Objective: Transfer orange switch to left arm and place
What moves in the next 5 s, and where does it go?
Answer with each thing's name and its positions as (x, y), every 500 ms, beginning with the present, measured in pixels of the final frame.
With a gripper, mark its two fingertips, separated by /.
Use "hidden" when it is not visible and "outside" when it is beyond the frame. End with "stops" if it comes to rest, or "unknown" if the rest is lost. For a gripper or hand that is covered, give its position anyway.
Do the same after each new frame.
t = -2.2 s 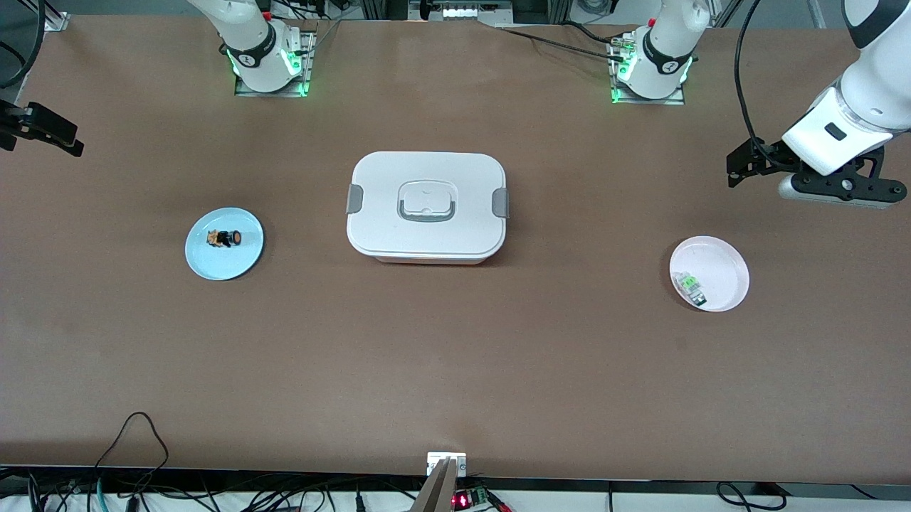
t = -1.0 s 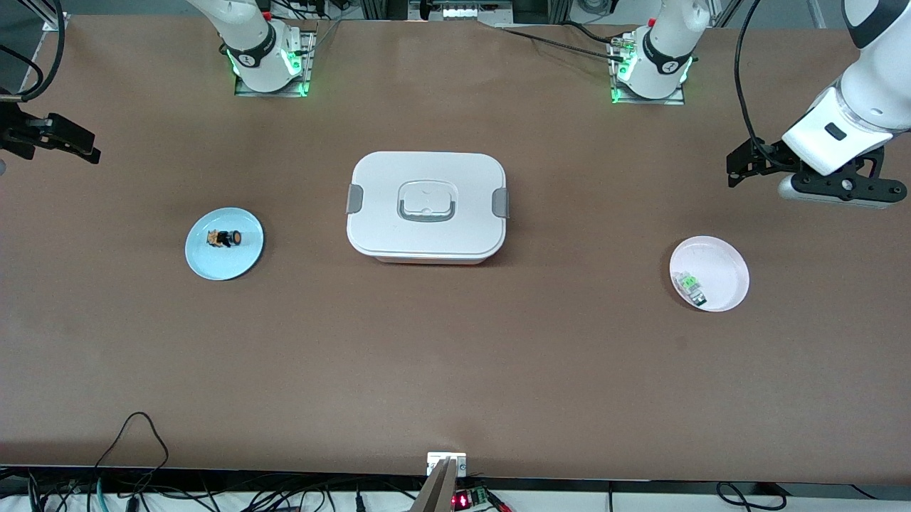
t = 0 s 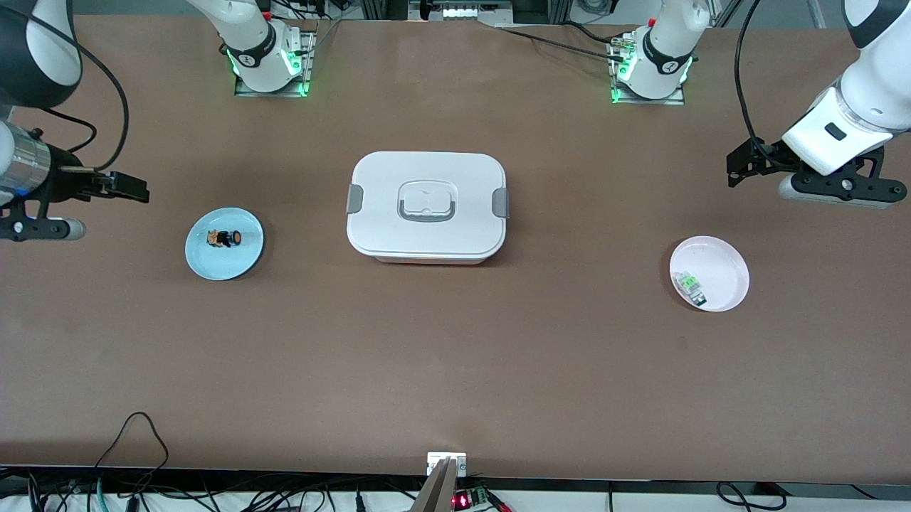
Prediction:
robot's right gripper: (94, 197)/(146, 198) (121, 223)/(170, 224) (153, 229)/(197, 228) (166, 237)/(205, 231) (178, 235)/(217, 230) (189, 237)/(226, 232) (197, 237)/(233, 234) (201, 240)/(236, 236) stops

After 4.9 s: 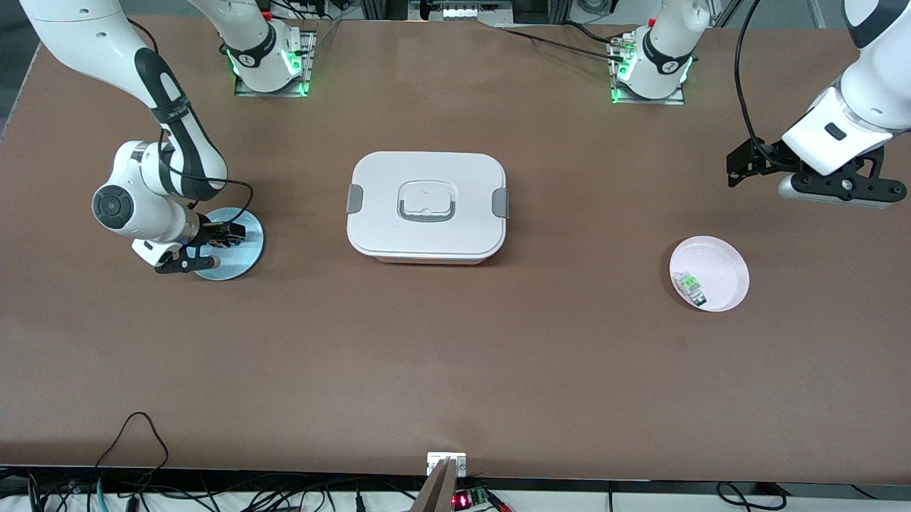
orange and black switch: (223, 238) (223, 238) (224, 238) (231, 238) (215, 235) (210, 232) (217, 228) (239, 220) (280, 221) (313, 227) (376, 222)
robot's left gripper: (732, 182)/(789, 189) (732, 182)/(789, 189) (732, 182)/(789, 189) (732, 182)/(789, 189) (732, 182)/(789, 189) (732, 182)/(789, 189) (732, 182)/(789, 189) (723, 172)/(778, 179) (707, 158)/(759, 166) (642, 174)/(680, 187) (595, 190)/(615, 202)
robot's right gripper: (206, 242)/(241, 238) (207, 242)/(242, 238) (214, 242)/(240, 239) (224, 244)/(250, 240) (205, 241)/(233, 234) (195, 242)/(224, 231) (203, 240)/(235, 221) (234, 235)/(259, 203) (285, 241)/(295, 200) (322, 251)/(324, 209) (397, 237)/(394, 196)

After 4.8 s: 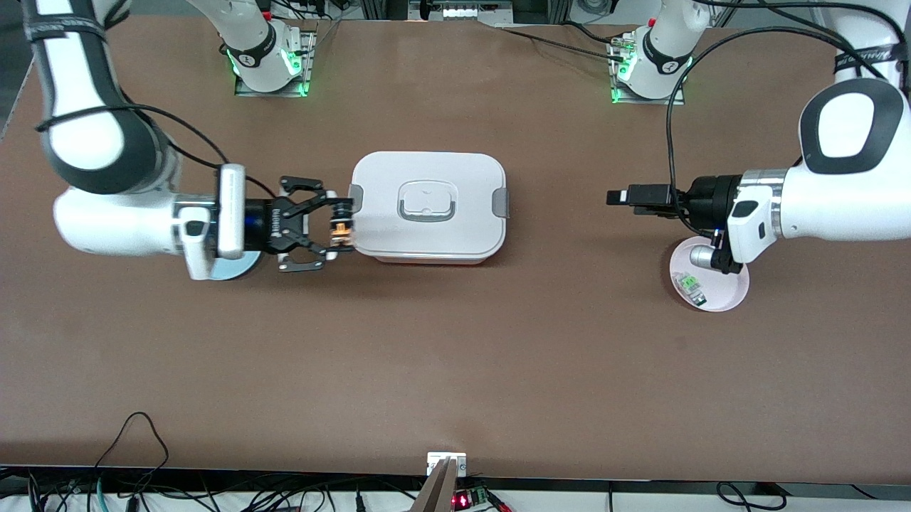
orange and black switch: (342, 223) (419, 219) (460, 212) (474, 208) (474, 208) (474, 208) (474, 208) (479, 211) (510, 214) hidden hidden
robot's left gripper: (609, 197)/(634, 207) (569, 179)/(582, 198) (518, 221)/(528, 236) (493, 225)/(503, 238) (472, 220)/(482, 230) (463, 215)/(468, 221) (463, 215)/(469, 221) (466, 217)/(471, 223) (498, 220)/(506, 229) (552, 224)/(563, 238) (630, 243)/(639, 260)
robot's right gripper: (353, 248)/(353, 207) (434, 241)/(433, 201) (472, 234)/(473, 194) (485, 229)/(487, 188) (485, 230)/(486, 189) (485, 230)/(487, 190) (485, 231)/(487, 188) (473, 242)/(476, 188) (446, 250)/(448, 195) (376, 245)/(377, 189) (328, 236)/(336, 186)

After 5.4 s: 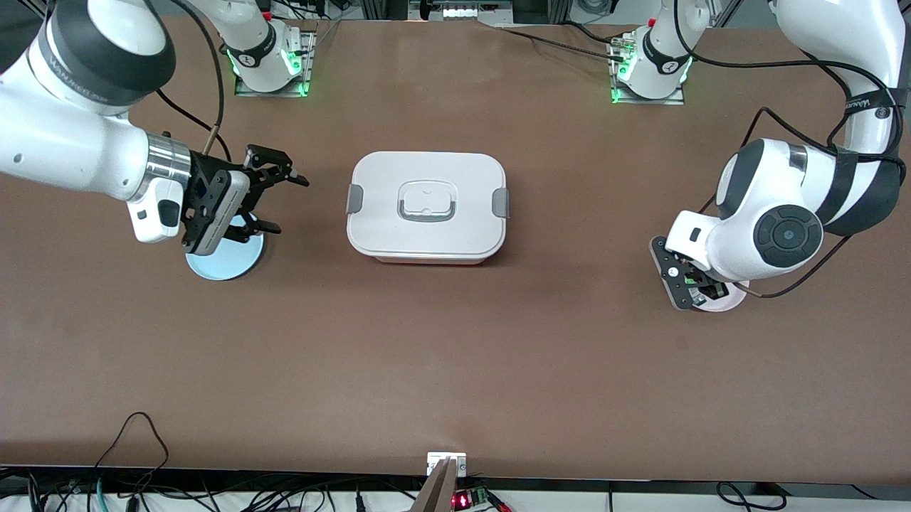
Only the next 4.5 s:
robot's left gripper: (682, 255)/(690, 274) (727, 275)/(732, 293) (718, 273)/(721, 289) (712, 278)/(716, 293) (718, 270)/(722, 301) (725, 244)/(736, 283) (745, 210)/(774, 246) (716, 180)/(765, 205) (723, 186)/(778, 199) (732, 180)/(787, 186)
robot's right gripper: (282, 229)/(308, 186) (239, 222)/(281, 202) (199, 190)/(250, 184) (111, 185)/(173, 188) (52, 199)/(113, 208) (32, 193)/(90, 201) (33, 179)/(92, 184) (27, 150)/(86, 156) (28, 139)/(87, 145) (27, 138)/(87, 144)

